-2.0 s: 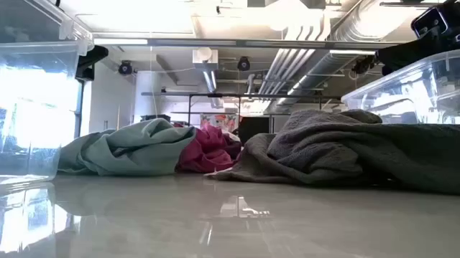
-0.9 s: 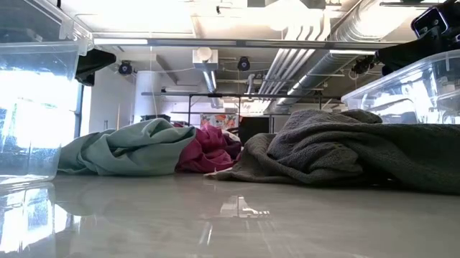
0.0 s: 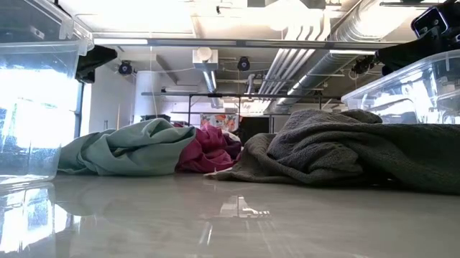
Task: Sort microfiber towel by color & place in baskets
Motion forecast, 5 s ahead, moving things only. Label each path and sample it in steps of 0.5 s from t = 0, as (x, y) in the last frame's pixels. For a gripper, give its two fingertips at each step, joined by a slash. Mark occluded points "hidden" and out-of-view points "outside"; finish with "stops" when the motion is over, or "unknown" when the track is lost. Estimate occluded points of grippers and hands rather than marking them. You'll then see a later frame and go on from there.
white towel: (229, 145) (229, 145) (229, 145) (229, 145) (229, 144) (230, 140) (230, 137) (216, 118) (178, 74) (141, 31) (113, 16)
robot's left gripper: (117, 54)/(117, 54) (125, 58)/(125, 58) (131, 43)/(131, 43) (170, 61)/(170, 61) (213, 95)/(219, 95) (217, 130)/(225, 130) (218, 146)/(223, 146) (231, 104)/(231, 104) outside outside outside

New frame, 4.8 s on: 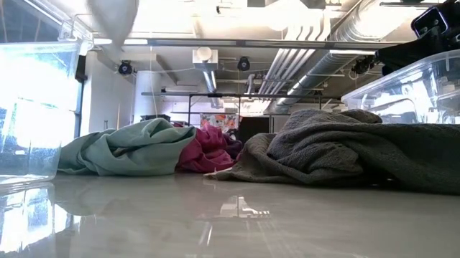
white towel: (114, 10) (110, 26) (68, 29) (53, 9) (35, 15) (26, 28) (27, 49) (27, 64) hidden (16, 43) (6, 74)

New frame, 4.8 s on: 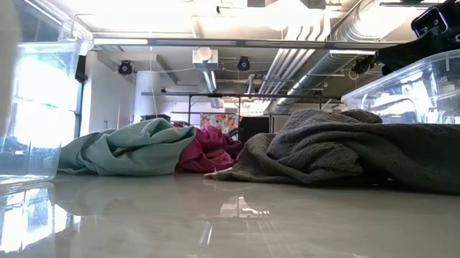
white towel: (3, 61) (9, 89) (13, 111) (14, 119) (14, 120) (14, 120) hidden hidden hidden hidden hidden
clear plastic bin: (26, 93) (26, 93) (26, 93) (26, 93) (26, 93) (18, 62) (5, 12) (1, 8) (1, 5) hidden hidden
robot's left gripper: outside outside outside outside outside outside outside outside (47, 28)/outside outside (27, 23)/outside

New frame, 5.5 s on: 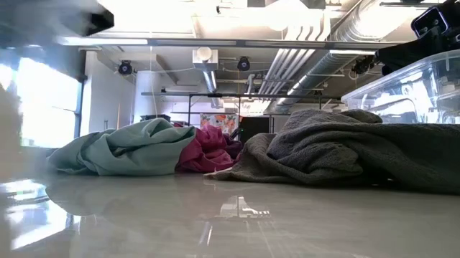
white towel: (3, 135) (11, 123) (20, 126) (15, 127) (11, 128) (7, 129) stops
clear plastic bin: (18, 80) (26, 90) (33, 92) (27, 92) (21, 93) (15, 93) stops
robot's left gripper: (31, 51)/(25, 48) (15, 61)/(13, 60) (24, 58)/(3, 45) (7, 55)/outside outside outside outside outside (182, 21)/(184, 17) (170, 36)/(175, 36) (171, 65)/(175, 63)
robot's right gripper: (376, 56)/(376, 56) (376, 56)/(376, 56) (376, 56)/(376, 56) (376, 56)/(376, 56) (376, 56)/(376, 56) (376, 56)/(376, 56) (376, 56)/(376, 56) (376, 56)/(376, 56) outside (334, 13)/(334, 13) (290, 79)/(293, 81)

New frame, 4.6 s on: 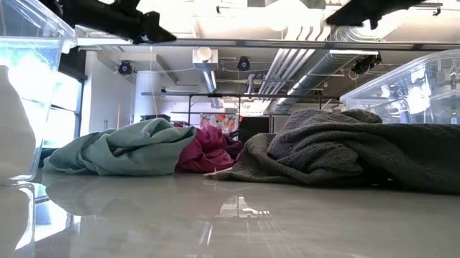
light pink towel: hidden hidden hidden hidden (279, 126) (252, 83) (242, 71) (242, 66) (242, 61) (222, 49) hidden
robot's left gripper: (170, 41)/(175, 41) (171, 67)/(174, 65) (170, 69)/(173, 66) (170, 67)/(173, 66) (177, 58)/(178, 57) (206, 13)/(205, 11) (244, 17)/(250, 19) (249, 27)/(253, 23) (250, 24)/(251, 18) (234, 43)/(233, 43) outside
robot's right gripper: (321, 26)/(321, 27) (293, 96)/(297, 97) (313, 147)/(316, 145) (316, 164)/(317, 163) (280, 115)/(280, 114) (261, 61)/(261, 61) (252, 42)/(252, 42) (256, 12)/(256, 12) (253, 4)/(253, 4) (267, 2)/(263, 8) (271, 8)/(266, 14)

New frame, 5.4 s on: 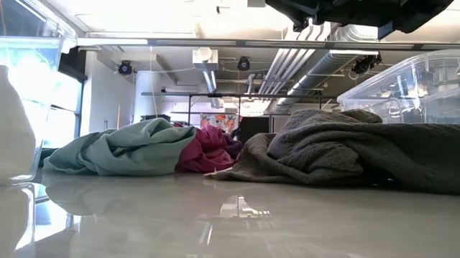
white towel: (6, 128) (6, 128) (6, 128) (6, 128) (6, 128) (6, 128) (6, 129) (4, 136) stops
robot's left gripper: outside outside outside outside outside outside outside outside outside outside (135, 43)/(135, 41)
robot's right gripper: outside outside/(267, 0) outside/(267, 1) outside/(267, 1) outside/(267, 4) outside/(267, 4) outside/(267, 3) outside/(267, 4) (271, 0)/(267, 6) (269, 16)/(266, 22) (261, 43)/(258, 49)

